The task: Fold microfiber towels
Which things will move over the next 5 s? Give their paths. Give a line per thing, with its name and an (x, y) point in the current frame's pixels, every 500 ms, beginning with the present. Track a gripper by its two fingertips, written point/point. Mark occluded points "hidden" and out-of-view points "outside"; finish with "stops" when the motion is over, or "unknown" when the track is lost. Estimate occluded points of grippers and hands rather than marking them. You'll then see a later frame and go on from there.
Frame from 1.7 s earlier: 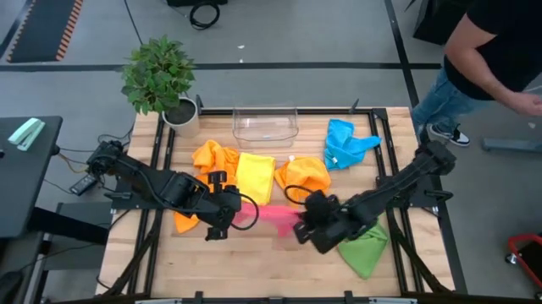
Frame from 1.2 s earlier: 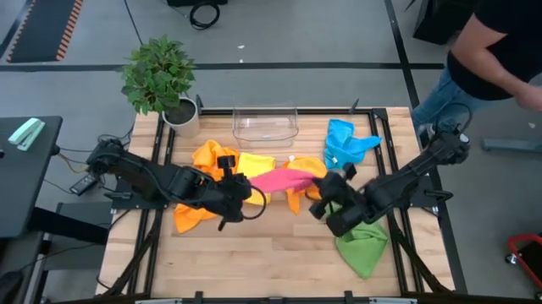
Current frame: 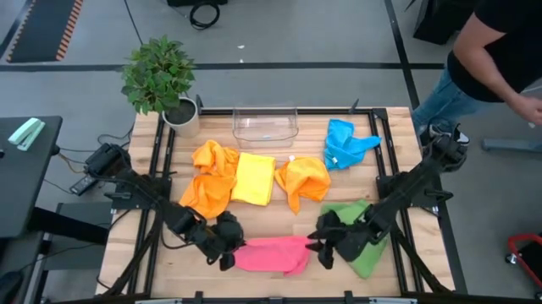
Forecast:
pink microfiber towel: (274, 254) (273, 254) (273, 254) (273, 254) (273, 254) (273, 253) (272, 249) (271, 244) (271, 242) (272, 248) (272, 249)
robot's left gripper: (246, 244)/(246, 244) (249, 240)/(249, 241) (248, 240)/(248, 240) (249, 239)/(249, 240) (249, 239)/(249, 241) (249, 240)/(249, 240) (243, 217)/(243, 217) (244, 222)/(244, 223) (239, 252)/(239, 255) (228, 259)/(228, 275) (258, 228)/(258, 240)
robot's right gripper: (305, 247)/(308, 237) (295, 232)/(298, 223) (292, 235)/(295, 226) (295, 237)/(296, 227) (301, 242)/(302, 233) (305, 247)/(305, 241) (316, 221)/(316, 220) (311, 225)/(311, 225) (305, 260)/(305, 257) (305, 253)/(306, 242) (303, 236)/(306, 228)

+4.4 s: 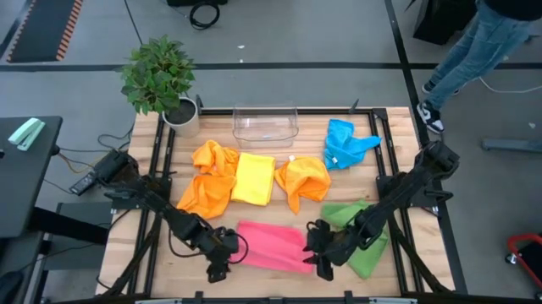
robot's left gripper: (229, 258)/(229, 273) (253, 232)/(254, 245) (255, 237)/(254, 246) (251, 240)/(251, 240) (249, 240)/(249, 241) (247, 243)/(247, 243) (245, 247)/(245, 248) (245, 247)/(245, 247) (246, 244)/(246, 245) stops
robot's right gripper: (304, 261)/(304, 250) (303, 240)/(306, 231) (291, 228)/(294, 219) (300, 247)/(300, 245) (305, 245)/(305, 245) (300, 238)/(302, 230) (299, 237)/(300, 228) (298, 235)/(299, 227) (309, 244)/(309, 242) (305, 235)/(306, 233) (301, 241)/(301, 232)

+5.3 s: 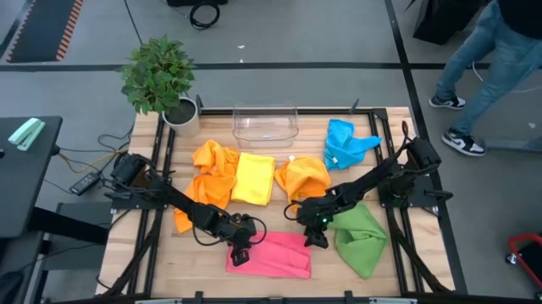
robot's right gripper: (306, 247)/(305, 240) (308, 251)/(307, 247) (309, 242)/(308, 237) (311, 241)/(310, 234) (308, 246)/(307, 239) (306, 241)/(306, 240) (320, 246)/(320, 246) (307, 243)/(307, 241) (306, 258)/(308, 252) (305, 259)/(308, 254) (305, 262)/(307, 256)

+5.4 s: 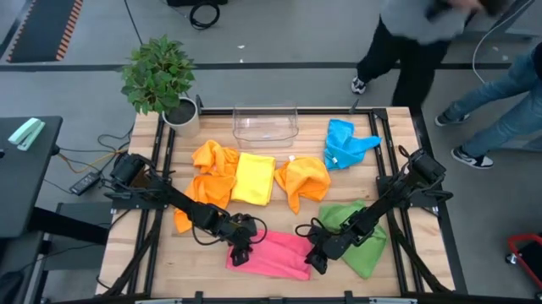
pink microfiber towel: (271, 255) (272, 254) (274, 248) (274, 247) (275, 247) (275, 247) (278, 245) stops
robot's left gripper: (249, 242)/(250, 249) (249, 242)/(251, 249) (249, 241)/(250, 249) (239, 231)/(240, 237) (237, 231)/(237, 235) (237, 233)/(237, 236) (239, 236)/(239, 236) (239, 236)/(239, 236) (239, 235)/(239, 236) (241, 232)/(243, 241) (249, 240)/(249, 241)
robot's right gripper: (305, 262)/(307, 258) (307, 262)/(307, 262) (310, 243)/(310, 243) (310, 242)/(310, 242) (310, 242)/(310, 242) (310, 240)/(310, 240) (312, 235)/(312, 235) (312, 220)/(312, 219) (309, 215)/(312, 210) (312, 236)/(317, 230) (315, 249)/(315, 249)

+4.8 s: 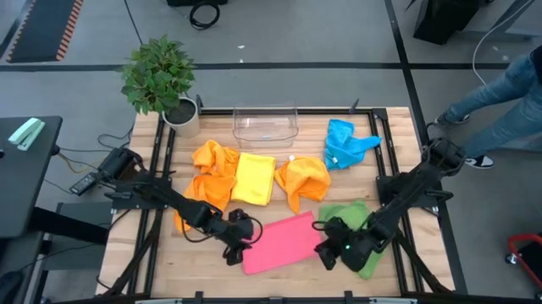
pink microfiber towel: (280, 243) (275, 246) (269, 251) (267, 254) (263, 255) (258, 251) (253, 243) (253, 241) (262, 242) stops
robot's left gripper: (251, 238)/(251, 245) (244, 244)/(244, 244) (240, 275)/(240, 276) (262, 237)/(262, 237) (254, 256)/(254, 256) (245, 239)/(246, 240) (245, 228)/(245, 229) (246, 226)/(246, 227) (243, 233)/(243, 234) (248, 271)/(248, 271) (250, 280)/(241, 294)
robot's right gripper: (314, 248)/(316, 246) (316, 243)/(317, 243) (300, 220)/(300, 220) (300, 246)/(300, 246) (297, 229)/(297, 229) (282, 217)/(282, 216) (269, 258)/(269, 258) (251, 274)/(251, 274) (279, 272)/(279, 272) (298, 269)/(297, 267) (287, 280)/(284, 268)

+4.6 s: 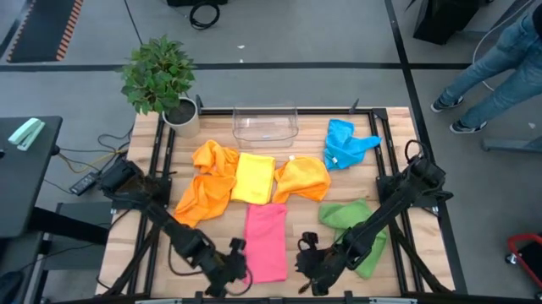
pink microfiber towel: (265, 242) (265, 242) (265, 243) (265, 243) (265, 243) (265, 243) (265, 243) (266, 243) (267, 244) (267, 252) (268, 268)
robot's left gripper: (245, 276)/(244, 278) (252, 277)/(241, 292) (249, 276)/(240, 284) (246, 277)/(245, 278) (246, 277)/(245, 278) (246, 277)/(246, 278) (246, 278)/(246, 278) (246, 277)/(246, 277) (248, 278)/(248, 279) (252, 282)/(252, 282) (255, 300)/(255, 300)
robot's right gripper: (296, 271)/(295, 266) (288, 280)/(285, 269) (289, 279)/(285, 268) (290, 286)/(284, 276) (288, 286)/(284, 278) (287, 285)/(284, 277) (286, 285)/(282, 276) (284, 288)/(281, 280) (285, 285)/(284, 282) (289, 281)/(289, 279) (301, 301)/(300, 298)

